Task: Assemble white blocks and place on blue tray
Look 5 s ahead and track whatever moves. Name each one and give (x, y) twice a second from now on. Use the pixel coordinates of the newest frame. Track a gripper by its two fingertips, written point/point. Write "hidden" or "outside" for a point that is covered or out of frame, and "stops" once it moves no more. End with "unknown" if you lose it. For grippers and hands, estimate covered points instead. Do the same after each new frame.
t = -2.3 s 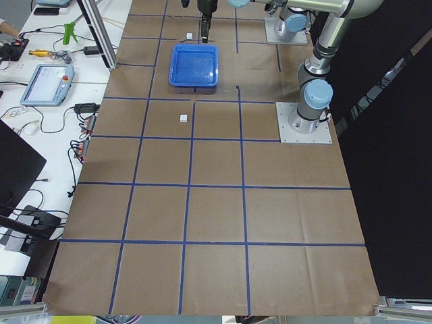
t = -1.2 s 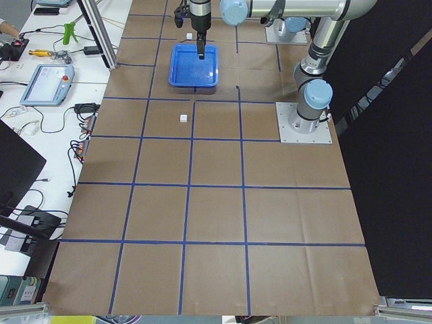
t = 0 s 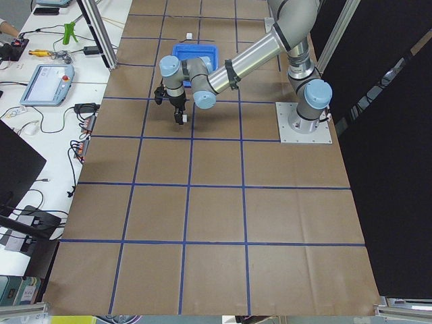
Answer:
small white block: (184, 118) (183, 117) (183, 116) (186, 103) (192, 79) (198, 65) (201, 67) stops
right gripper: (180, 124)/(182, 115) (181, 122)/(183, 115) (181, 120)/(183, 114) (184, 106)/(187, 102) (189, 79)/(195, 78) (194, 64)/(201, 64) (197, 65)/(205, 66) (195, 57)/(207, 58) (194, 47)/(212, 47) (203, 31)/(222, 29) (203, 36)/(214, 31)
left gripper: outside outside outside outside outside (184, 27)/(196, 27) (182, 32)/(196, 32) (184, 34)/(194, 34) (186, 34)/(193, 34) (183, 31)/(191, 31) (185, 38)/(193, 38)

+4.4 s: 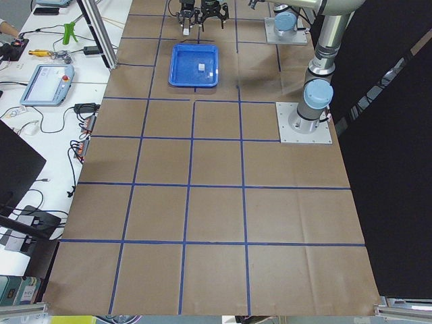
small white block: (186, 31) (189, 39) (192, 46) (194, 52) (197, 57) (200, 62) stops
right gripper: (203, 30)/(223, 28) (203, 35)/(215, 31) (203, 40)/(208, 34) (203, 42)/(204, 35) stops
left gripper: (182, 30)/(190, 30) (185, 37)/(193, 37) (188, 45)/(196, 45) (191, 51)/(198, 51) (194, 56)/(201, 56) (196, 61)/(204, 61) stops

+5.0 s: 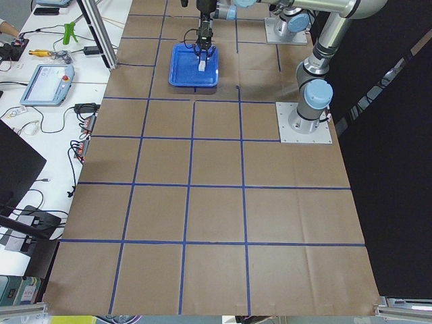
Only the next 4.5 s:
left gripper: (199, 62)/(207, 62) (199, 62)/(206, 62) (198, 61)/(206, 61) (195, 59)/(205, 60) (192, 57)/(205, 58) (188, 54)/(205, 56) (190, 33)/(205, 35) outside outside outside

